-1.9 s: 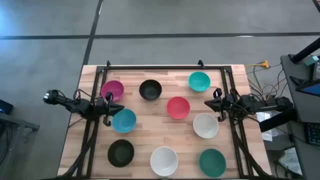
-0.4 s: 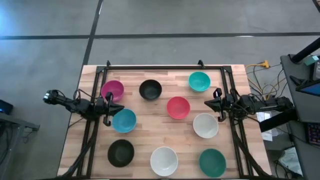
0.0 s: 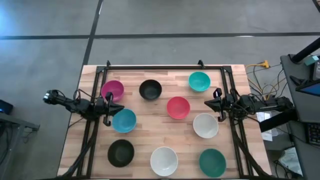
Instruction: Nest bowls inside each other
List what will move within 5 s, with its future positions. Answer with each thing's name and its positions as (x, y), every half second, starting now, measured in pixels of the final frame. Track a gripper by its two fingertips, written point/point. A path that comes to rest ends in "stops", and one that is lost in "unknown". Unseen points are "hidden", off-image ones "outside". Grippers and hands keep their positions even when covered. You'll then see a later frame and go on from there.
robot's left gripper: (126, 109)/(126, 109) (126, 109)/(126, 109) (126, 109)/(126, 109) (126, 109)/(126, 109) (125, 107)/(125, 107) (110, 94)/(110, 94) (123, 112)/(123, 112) (153, 101)/(153, 101) (149, 95)/(149, 95) (143, 95)/(143, 95) (140, 100)/(140, 100)
robot's right gripper: (204, 102)/(204, 102) (204, 102)/(204, 102) (204, 102)/(204, 102) (204, 102)/(204, 102) (205, 102)/(205, 102) (213, 95)/(213, 95) (218, 103)/(218, 103) (184, 111)/(184, 111) (189, 78)/(189, 78) (203, 69)/(203, 69) (200, 76)/(200, 76)

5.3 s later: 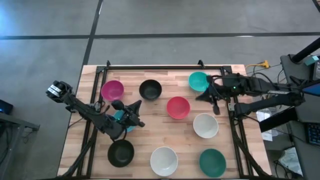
robot's left gripper: (141, 100)/(141, 100) (144, 103)/(144, 103) (144, 105)/(144, 105) (145, 101)/(145, 101) (146, 103)/(146, 103) (146, 108)/(146, 108) (146, 108)/(146, 108) (146, 108)/(146, 108) (146, 106)/(146, 106) stops
robot's right gripper: (195, 101)/(195, 101) (195, 106)/(195, 106) (198, 93)/(198, 93) (198, 81)/(198, 81) (196, 84)/(197, 83) (192, 86)/(195, 83) (193, 91)/(195, 88) (196, 92)/(196, 91) (197, 87)/(197, 87) (193, 83)/(193, 83) (197, 73)/(197, 73)

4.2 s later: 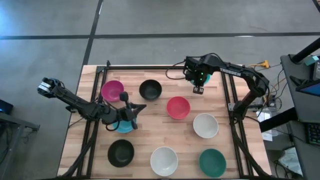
turquoise bowl: (199, 76) (199, 78) (198, 79) (196, 83) (187, 101) (182, 105) (177, 105) (177, 105) (178, 105) (178, 106) (178, 107)
robot's left gripper: (146, 105)/(146, 105) (146, 104)/(146, 104) (147, 106)/(147, 106) (147, 111)/(147, 111) (148, 110)/(148, 110) (147, 119)/(147, 119) (146, 112)/(146, 112) stops
robot's right gripper: (196, 85)/(196, 85) (194, 77)/(194, 77) (197, 77)/(197, 77) (202, 102)/(202, 102) (196, 115)/(196, 115) (192, 117)/(192, 117) (187, 115)/(187, 115) (185, 114)/(185, 114) (186, 115)/(186, 115) (185, 118)/(185, 118) (186, 120)/(185, 118)

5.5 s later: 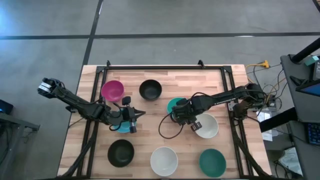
robot's right gripper: (186, 120)/(185, 117) (186, 119)/(186, 118) (186, 120)/(186, 119) (186, 120)/(186, 120) (184, 121)/(184, 121) (184, 123)/(183, 122) (184, 122)/(183, 119) (203, 116)/(203, 113) (205, 114)/(205, 112) (204, 116)/(203, 112) (203, 116)/(202, 113)

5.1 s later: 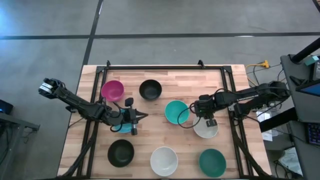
white bowl: (206, 125) (206, 127) (198, 122) (189, 117) (181, 113) (180, 113) stops
robot's right gripper: (203, 116)/(202, 113) (202, 116)/(202, 116) (201, 112)/(200, 112) (182, 102)/(182, 102) (180, 102)/(180, 102) (177, 99)/(177, 99) (177, 102)/(177, 102) (176, 103)/(176, 100) (181, 109)/(181, 107) (185, 111)/(185, 110) (182, 116)/(182, 114)

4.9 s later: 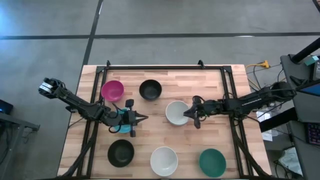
magenta bowl: (113, 91) (113, 91) (113, 91) (113, 91) (113, 91) (113, 91) (112, 91) (113, 88) (124, 88) (143, 90) (162, 93)
robot's left gripper: (148, 117)/(148, 117) (149, 118)/(149, 118) (150, 123)/(150, 123) (128, 103)/(128, 103) (124, 90)/(126, 93) (118, 88)/(122, 92) (119, 93)/(122, 97) (121, 93)/(121, 93) (120, 94)/(120, 94) (134, 97)/(134, 97) (156, 98)/(156, 98)
robot's right gripper: (183, 115)/(183, 114) (185, 117)/(184, 116) (195, 114)/(195, 112) (201, 114)/(201, 113) stops

